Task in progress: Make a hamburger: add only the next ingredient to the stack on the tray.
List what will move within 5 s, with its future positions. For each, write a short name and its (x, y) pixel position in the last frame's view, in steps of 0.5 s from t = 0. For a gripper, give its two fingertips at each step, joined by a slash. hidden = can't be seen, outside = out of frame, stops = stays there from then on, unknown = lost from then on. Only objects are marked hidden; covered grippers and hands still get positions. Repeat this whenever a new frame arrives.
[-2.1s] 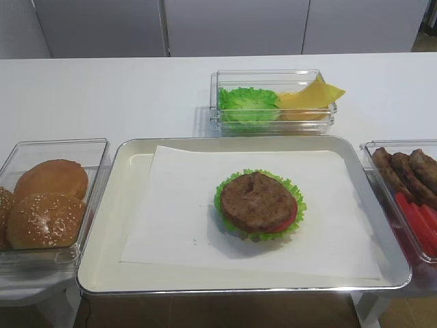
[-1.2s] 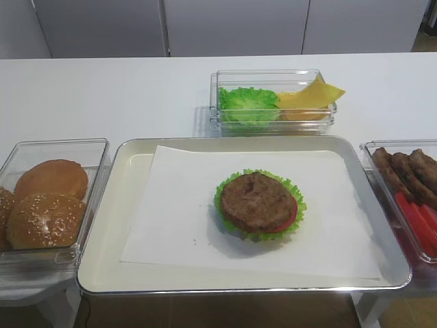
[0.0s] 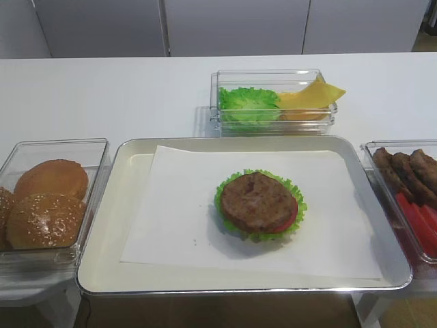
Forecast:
yellow cheese slice: (311, 97) (311, 97) (311, 97) (310, 97) (310, 97) (309, 97) (311, 95) (335, 74) (357, 76) (364, 119) (341, 143)
robot's right gripper: outside (388, 54)/(421, 67) (337, 64)/(362, 77) (323, 87)/(345, 98) (326, 88)/(338, 95) (331, 91)/(333, 92) (334, 78)/(335, 78) (344, 45)/(345, 46) (371, 15)/(372, 16) (381, 80)/(382, 81) (362, 91)/(364, 92)

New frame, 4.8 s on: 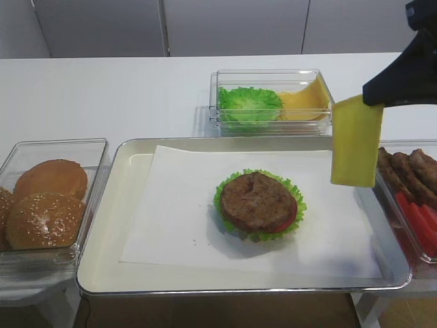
yellow cheese slice: (356, 141) (320, 144) (281, 150) (255, 162) (247, 176) (252, 180) (265, 185) (275, 193) (274, 195) stops
robot's right gripper: (367, 94)/(368, 95) (332, 97)/(334, 98) (285, 102)/(287, 103) (252, 120)/(254, 121) (254, 138)/(256, 138) (268, 145)/(269, 145) (281, 150)/(282, 150) (285, 153)/(286, 153) (279, 161)/(280, 161) (271, 159)/(272, 159) (274, 163)/(276, 163)

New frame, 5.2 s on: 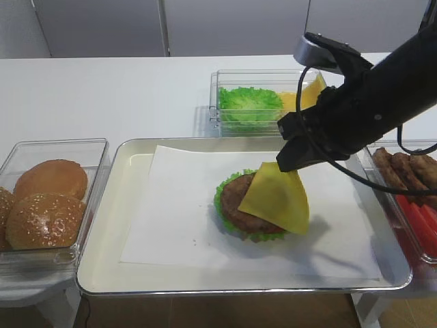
robot's right gripper: (282, 165)/(283, 165) (278, 166)/(295, 165) (273, 162)/(304, 161) (272, 163)/(310, 160) (294, 159)/(335, 157) (385, 152)/(419, 147) outside outside stops

